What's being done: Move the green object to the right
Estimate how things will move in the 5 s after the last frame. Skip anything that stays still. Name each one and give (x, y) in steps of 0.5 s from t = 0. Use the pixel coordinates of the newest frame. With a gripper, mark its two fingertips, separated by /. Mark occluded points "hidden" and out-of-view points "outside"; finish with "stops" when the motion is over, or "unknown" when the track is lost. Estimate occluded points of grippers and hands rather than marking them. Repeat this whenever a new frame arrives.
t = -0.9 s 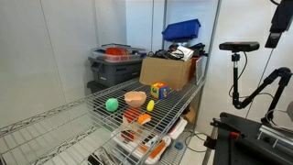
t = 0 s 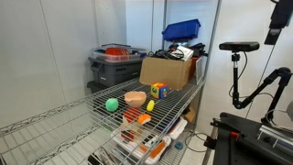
gripper: (272, 38)/(270, 44) (238, 5)/(235, 0) (197, 35)/(187, 35) (161, 80)/(143, 82) (134, 112)/(114, 111) (129, 116)/(112, 111) (131, 107)/(115, 101) (127, 102)/(112, 95) (123, 96)/(107, 91) (126, 97)/(109, 94) (125, 99)/(108, 98)

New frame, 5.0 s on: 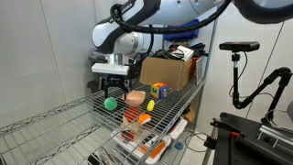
green plush ball: (110, 104) (110, 104) (110, 104) (112, 104) (114, 92) (129, 81) (138, 80) (143, 84) (149, 88) stops
gripper: (125, 99)/(108, 98) (120, 104)/(103, 102) (118, 102)/(103, 100) (116, 103)/(110, 102) (115, 92)/(112, 91) (130, 78)/(128, 77) (144, 77)/(142, 76) (150, 82)/(148, 81) (151, 88)/(148, 87) (154, 89)/(145, 85) (154, 87)/(144, 82)

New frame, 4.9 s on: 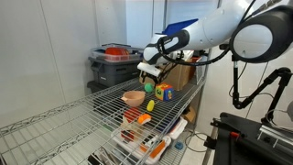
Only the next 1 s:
gripper: (155, 87)/(144, 83) (152, 80)/(141, 75) (149, 79)/(138, 75)

